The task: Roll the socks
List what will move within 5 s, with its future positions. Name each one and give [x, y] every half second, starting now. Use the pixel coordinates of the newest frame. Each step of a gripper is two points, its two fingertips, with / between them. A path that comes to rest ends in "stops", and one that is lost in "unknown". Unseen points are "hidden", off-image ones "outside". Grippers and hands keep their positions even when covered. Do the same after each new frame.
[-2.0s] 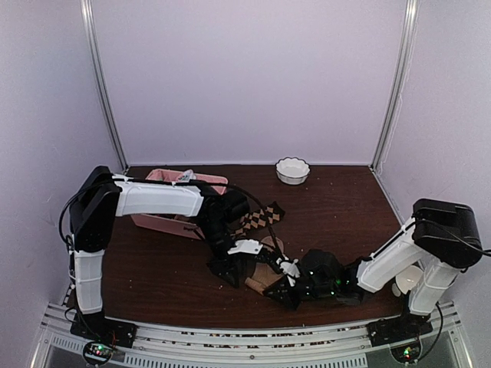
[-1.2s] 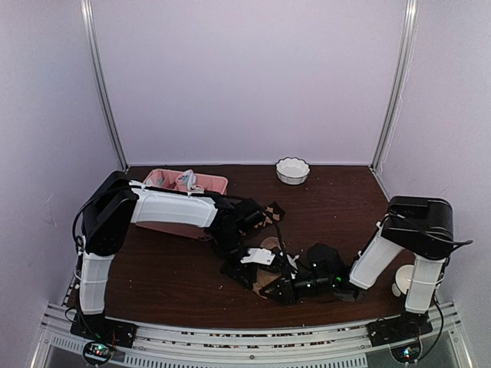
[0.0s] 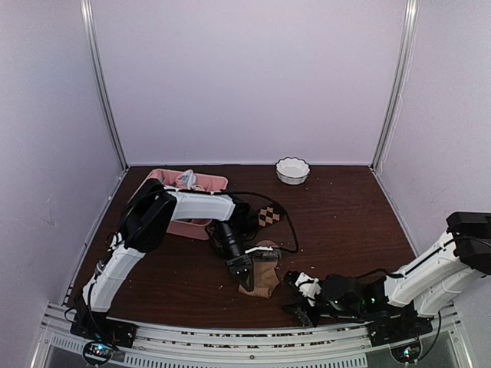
robot's left gripper: [250, 290]/[250, 291] [251, 289]/[251, 289] [251, 289]/[251, 289] [251, 289]/[251, 290] [251, 288]/[251, 291] [239, 270]/[238, 279] [256, 277]/[251, 288] [255, 280]/[249, 290] [255, 285]/[254, 286] [252, 292]/[251, 293] [255, 291]/[255, 292]
robot's right gripper: [282, 308]/[288, 297] [293, 280]/[320, 262] [275, 312]/[287, 282] [256, 304]/[259, 287] [259, 294]/[259, 294] [263, 290]/[263, 290] [263, 289]/[263, 289] [264, 290]/[264, 290] [269, 292]/[276, 284] [299, 272]/[317, 264] [296, 289]/[311, 271]

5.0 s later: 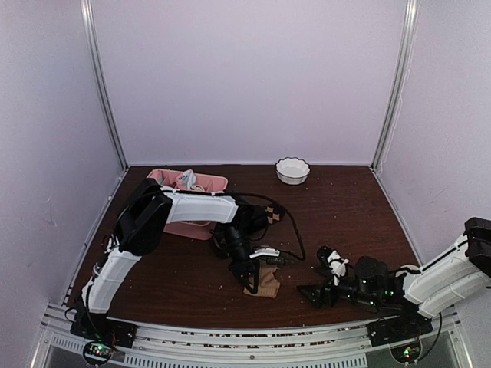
robot's left gripper: [255, 291]/[254, 292] [255, 291]/[255, 292] [255, 291]/[255, 292] [251, 281]/[250, 287] [251, 269]/[247, 279] [255, 278]/[250, 287] [256, 284]/[256, 285] [252, 292]/[251, 292] stops
robot's right gripper: [298, 287]/[313, 270] [269, 311]/[275, 288] [266, 296]/[267, 287] [266, 292]/[266, 291] [264, 291]/[264, 290] [264, 290]/[264, 290] [276, 292]/[281, 285] [289, 274]/[312, 254] [286, 299]/[299, 279] [259, 305]/[263, 288] [261, 295]/[262, 291]

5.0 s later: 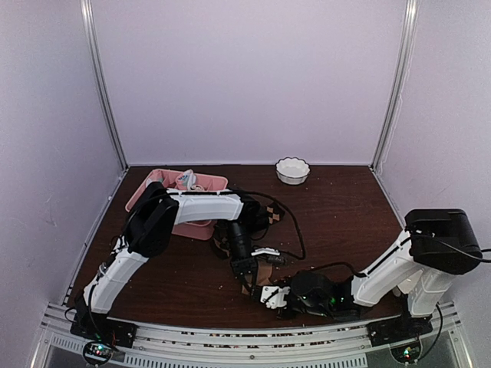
tan sock: [260, 276] [257, 271] [256, 270] [253, 270] [254, 272] [255, 273] [254, 274] [249, 274] stops
robot's left gripper: [251, 291]/[251, 292] [244, 274]/[239, 294] [231, 219]/[235, 243] [229, 211]/[233, 227] [259, 245]/[260, 260] [260, 236]/[262, 252] [264, 226]/[268, 252] [245, 209]/[247, 234] [244, 271]/[236, 292] [244, 278]/[239, 291] [245, 278]/[244, 280]
robot's right gripper: [261, 295]/[262, 291] [259, 289]/[260, 287] [260, 289]/[261, 288] [256, 288]/[257, 288] [260, 291]/[260, 290] [260, 292]/[260, 292] [257, 292]/[257, 292] [253, 290]/[254, 290] [250, 288]/[251, 288] [251, 287]/[252, 287] [260, 283]/[265, 283]

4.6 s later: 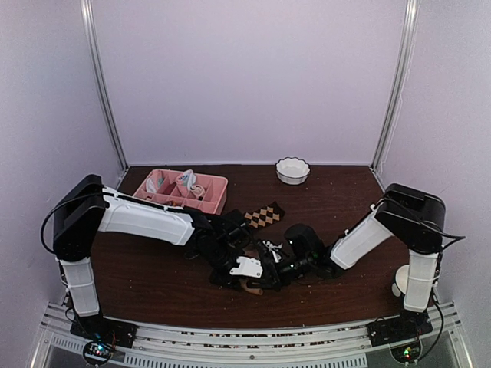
robot's left gripper: [244, 278]/[240, 289] [245, 276]/[245, 279] [245, 275]/[244, 278] [244, 279]/[242, 284] [240, 288]/[237, 293] [240, 288]/[236, 294] [240, 288]/[235, 295] [240, 285]/[233, 296] [235, 266]/[231, 277] [242, 256]/[240, 266] [256, 258]/[254, 268]
robot's right gripper: [251, 287]/[252, 287] [266, 283]/[271, 282] [291, 265]/[311, 258] [273, 297]/[284, 274] [248, 299]/[252, 278] [245, 298]/[248, 285] [250, 298]/[252, 292] [250, 294]/[251, 292] [255, 291]/[256, 290] [261, 293]/[261, 292] [260, 296]/[261, 295]

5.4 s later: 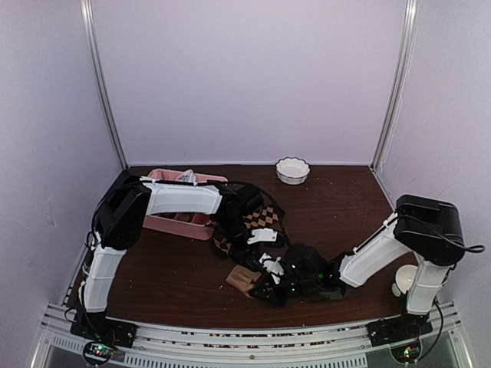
tan sock: [245, 278] [244, 276] [244, 274] [245, 274] [244, 275] [244, 278] [248, 282] [251, 285] [252, 286] [251, 285] [247, 282]
robot's left gripper: [259, 261]/[256, 271] [256, 254]/[255, 266] [244, 231]/[241, 256] [238, 270]/[231, 292] [239, 282]/[238, 286] [239, 281]/[239, 282] [239, 283]/[239, 284] [245, 291]/[244, 292] [250, 295]/[249, 296] [249, 295]/[248, 297] [243, 276]/[229, 299]
robot's right gripper: [252, 293]/[253, 293] [253, 295]/[253, 294] [252, 294]/[252, 293] [252, 292]/[253, 292] [252, 292]/[253, 292] [262, 287]/[270, 285] [298, 266]/[319, 264] [280, 292]/[293, 272] [257, 308]/[262, 290] [251, 299]/[253, 293] [249, 296]/[249, 294]

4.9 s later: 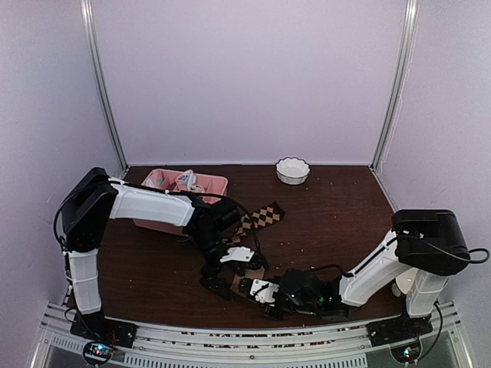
tan sock: [248, 283] [240, 278] [241, 277] [244, 277] [246, 277] [248, 277] [248, 277] [248, 277] [249, 276] [252, 274] [252, 271]
brown argyle sock: [248, 226] [248, 226] [248, 226] [253, 230] [258, 232] stops
pink divided organizer box: [176, 203] [176, 203] [176, 203] [192, 217] [192, 219] [181, 209] [175, 205] stops
robot's left gripper: [243, 276]/[229, 299] [232, 238]/[229, 267] [202, 214]/[208, 238] [223, 244]/[223, 270] [227, 236]/[228, 260] [207, 216]/[210, 238] [224, 200]/[225, 231] [236, 277]/[229, 295] [239, 281]/[236, 288] [242, 278]/[242, 279] [242, 279]/[241, 280]
robot's right gripper: [249, 296]/[249, 294] [243, 290]/[243, 288] [244, 291]/[245, 289] [245, 289]/[245, 287] [247, 289]/[248, 288] [249, 291]/[250, 290] [249, 291]/[250, 290] [249, 291]/[250, 290] [250, 290]/[251, 289] [266, 289]/[271, 286] [280, 283]/[302, 267]

